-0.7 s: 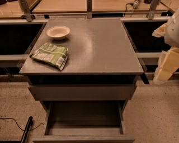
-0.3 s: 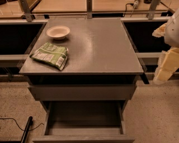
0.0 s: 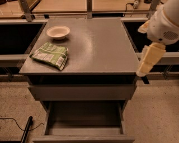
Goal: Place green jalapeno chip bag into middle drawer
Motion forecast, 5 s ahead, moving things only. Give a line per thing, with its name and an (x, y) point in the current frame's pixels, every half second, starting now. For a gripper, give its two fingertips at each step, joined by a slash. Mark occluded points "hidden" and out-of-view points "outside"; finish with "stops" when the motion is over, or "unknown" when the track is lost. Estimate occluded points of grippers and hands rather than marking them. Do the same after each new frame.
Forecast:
green jalapeno chip bag: (51, 56) (51, 56) (51, 56) (51, 56) (51, 56) (50, 56) (50, 54) (53, 50) (72, 57) (91, 76) (96, 90)
robot gripper: (140, 75)/(138, 30) (105, 58)/(107, 20) (79, 47)/(83, 15) (64, 52)/(68, 22) (57, 59)/(60, 30) (54, 65)/(56, 40) (55, 61)/(56, 47) (59, 56)/(60, 49) (79, 63)/(79, 55) (99, 81)/(98, 73) (103, 94)/(102, 86)

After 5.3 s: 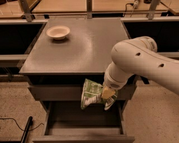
green jalapeno chip bag: (98, 94) (100, 106) (101, 109) (102, 108) (100, 111) (97, 117) (95, 123) (94, 123) (93, 123) (93, 122) (92, 122)
robot gripper: (104, 97)/(103, 90) (107, 110)/(108, 100) (108, 114)/(110, 103) (108, 113)/(110, 103) (107, 117)/(108, 107) (104, 122)/(104, 112) (102, 126)/(100, 117) (100, 127)/(100, 118) (100, 127)/(100, 119) (99, 127)/(99, 118) (98, 130)/(98, 116)

